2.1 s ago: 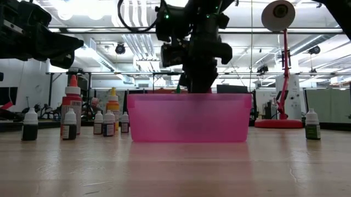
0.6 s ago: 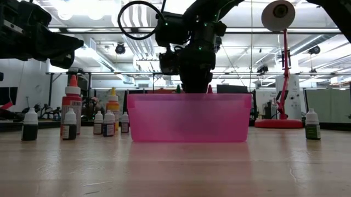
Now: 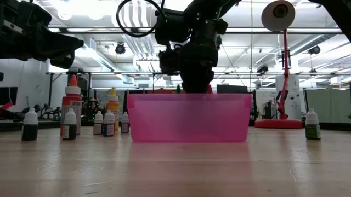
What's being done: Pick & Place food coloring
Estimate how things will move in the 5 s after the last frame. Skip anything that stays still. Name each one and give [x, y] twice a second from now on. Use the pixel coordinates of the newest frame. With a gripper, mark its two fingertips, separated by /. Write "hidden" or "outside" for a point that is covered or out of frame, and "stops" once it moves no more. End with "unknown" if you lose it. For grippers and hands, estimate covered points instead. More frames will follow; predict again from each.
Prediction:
robot's right gripper: [188, 112]/[188, 113] [188, 112]/[188, 113] [187, 100]/[187, 102] [189, 93]/[189, 94] [187, 100]/[187, 101] [191, 109]/[191, 111] [196, 115]/[195, 116] [197, 117]/[196, 118] [205, 121]/[204, 122] [207, 123]/[206, 124] [209, 122]/[206, 124]

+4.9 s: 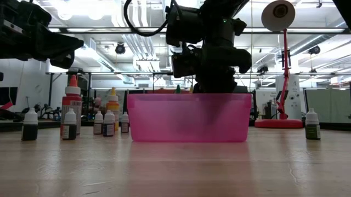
robot's right gripper: [209, 123]/[206, 125] [209, 102]/[205, 107] [218, 49]/[212, 60] [254, 64]/[243, 74] [283, 66]/[266, 74] [314, 62]/[288, 70] [344, 80]/[309, 86] [336, 99]/[304, 103] [333, 119]/[303, 120] [325, 125]/[297, 124] [325, 130]/[302, 129]

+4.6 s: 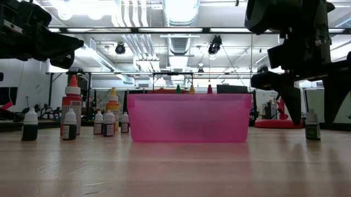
small green food coloring bottle: [313, 125] [313, 125] [310, 118] [294, 98] [265, 78] [248, 65] hidden hidden hidden hidden hidden
robot's right gripper: [327, 127]/[299, 126] [323, 130]/[304, 129] [317, 129]/[307, 129] [297, 89]/[289, 90] [265, 64]/[258, 65] [242, 72]/[236, 74] [236, 88]/[230, 88] [230, 103]/[223, 103] [225, 112]/[219, 112] [228, 121]/[221, 120] [229, 121]/[219, 121]

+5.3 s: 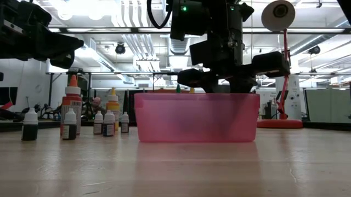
robot's right gripper: [231, 121]/[220, 121] [230, 120]/[224, 120] [232, 120]/[227, 120] [228, 93]/[228, 93] [234, 57]/[234, 57] [238, 73]/[238, 73] [233, 78]/[233, 78] [225, 46]/[225, 46] [242, 40]/[242, 40] [249, 24]/[249, 24] [265, 26]/[265, 26]

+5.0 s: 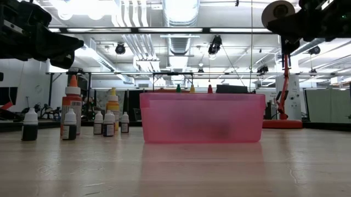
robot's right gripper: [265, 26]/[265, 26] [274, 38]/[274, 38] [276, 43]/[276, 43] [281, 44]/[281, 44] [279, 47]/[279, 47] stops

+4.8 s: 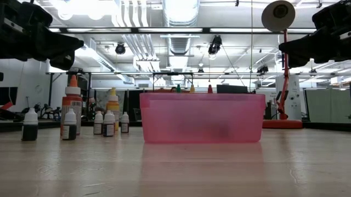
robot's left gripper: [80, 46]/[80, 46] [80, 41]/[80, 41] [81, 11]/[81, 11] outside outside outside outside outside outside outside [120, 12]/[120, 12]

